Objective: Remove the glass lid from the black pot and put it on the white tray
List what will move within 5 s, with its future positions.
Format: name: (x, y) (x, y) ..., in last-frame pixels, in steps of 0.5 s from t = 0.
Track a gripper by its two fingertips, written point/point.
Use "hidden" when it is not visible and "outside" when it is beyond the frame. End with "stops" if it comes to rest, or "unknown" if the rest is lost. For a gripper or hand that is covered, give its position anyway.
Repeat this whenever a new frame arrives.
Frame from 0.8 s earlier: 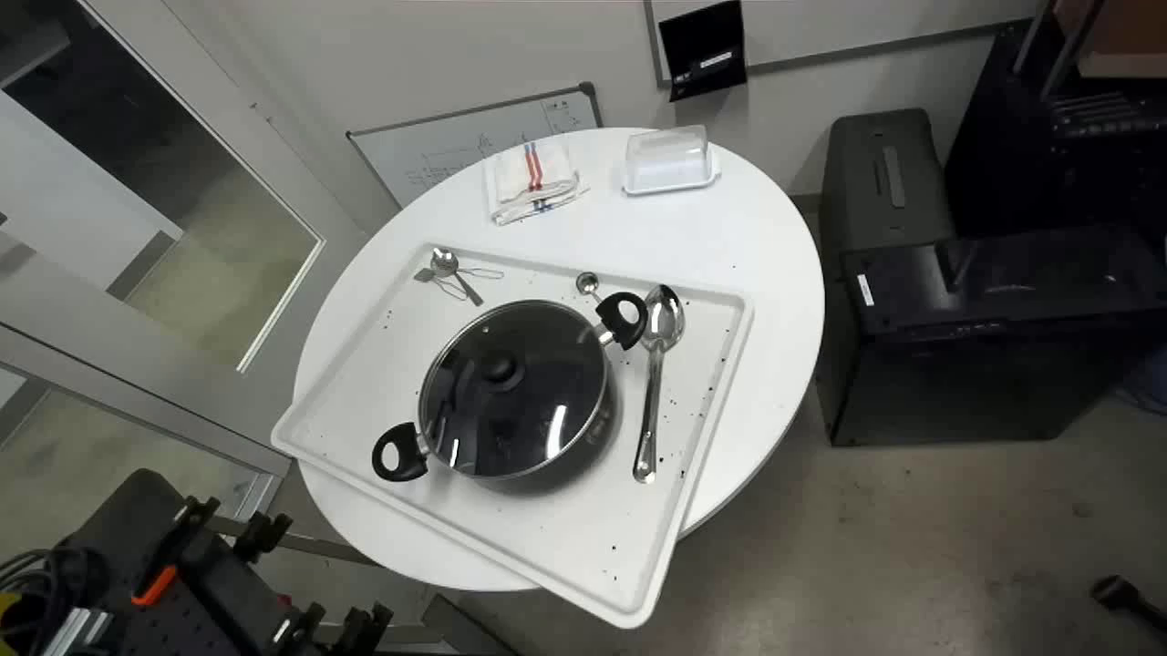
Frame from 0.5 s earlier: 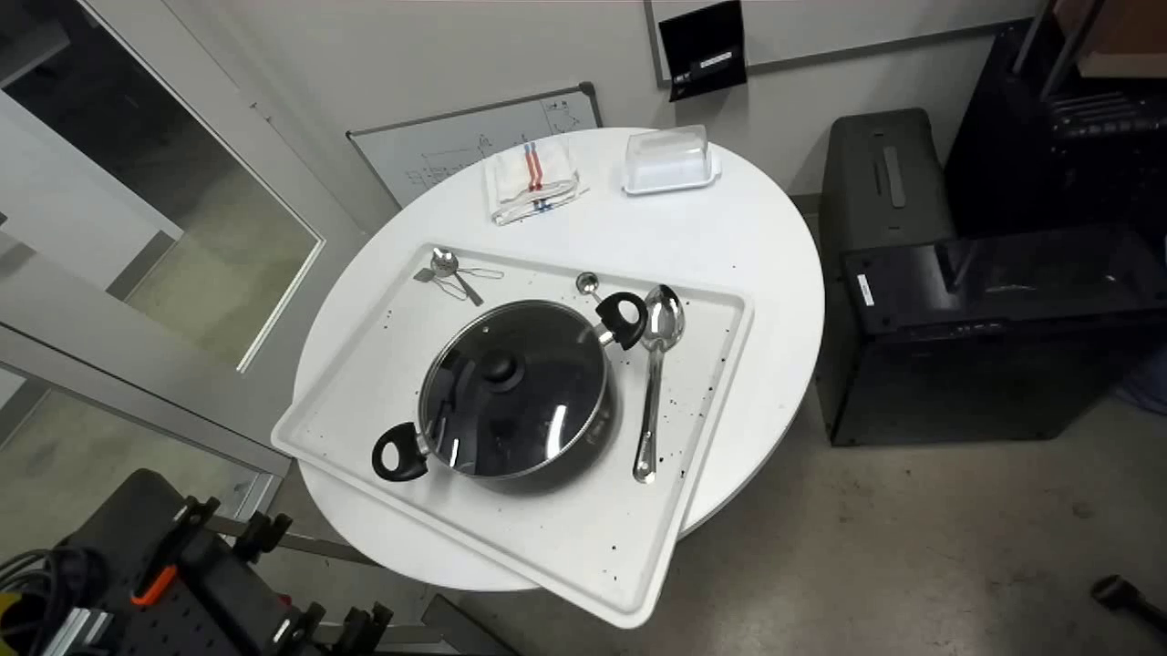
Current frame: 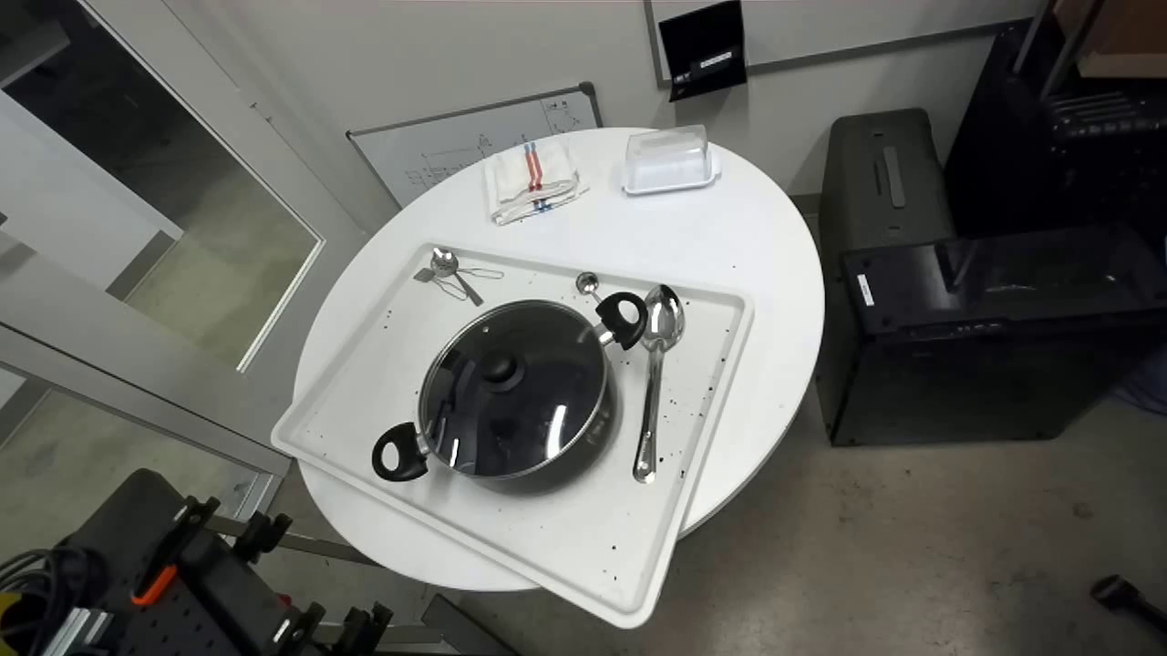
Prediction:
gripper: outside (88, 246)/(77, 225) (227, 269)/(190, 241) (333, 291)/(282, 261) (418, 320)/(364, 290) (471, 347)/(419, 318) (504, 363)/(452, 336) (516, 368)/(465, 342) (524, 378)/(474, 352) (519, 374)/(491, 360) (519, 373)/(492, 360)

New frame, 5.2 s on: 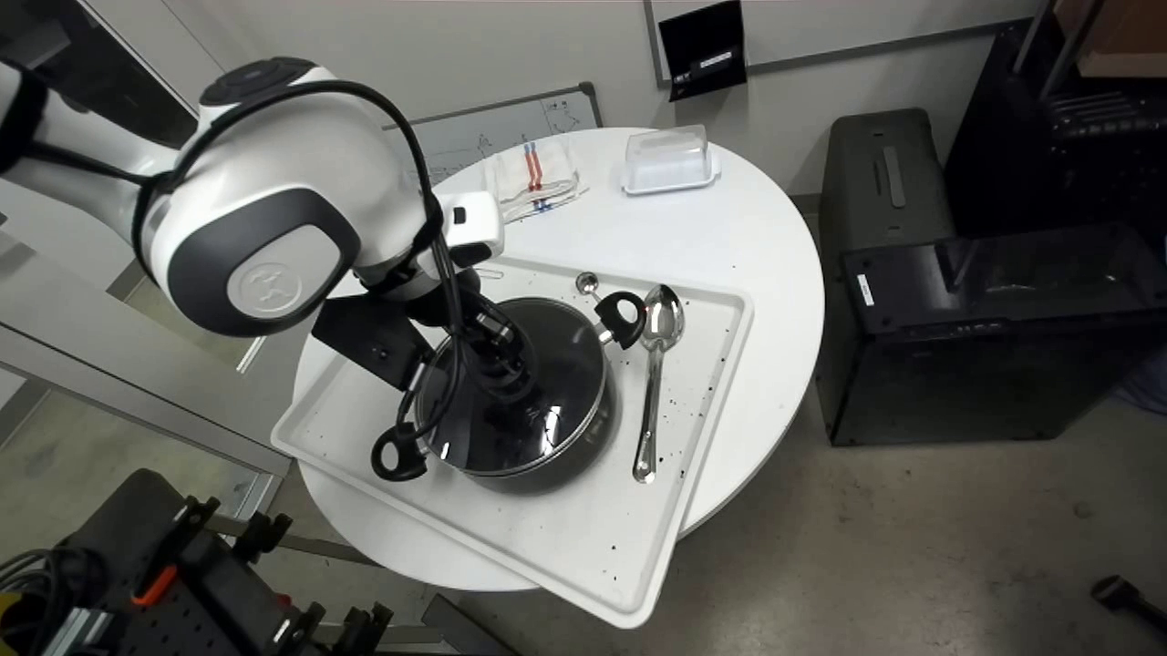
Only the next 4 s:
glass lid with black knob: (509, 383) (498, 347) (447, 326) (389, 319) (382, 334) (379, 351) (402, 364) (409, 369) (410, 370)
gripper: (518, 369)/(491, 356) (506, 330)/(477, 320) (455, 306)/(426, 302) (396, 295)/(368, 299) (365, 310)/(339, 317) (382, 329)/(356, 335) (408, 347)/(383, 353) (414, 350)/(390, 356) (421, 342)/(379, 353)

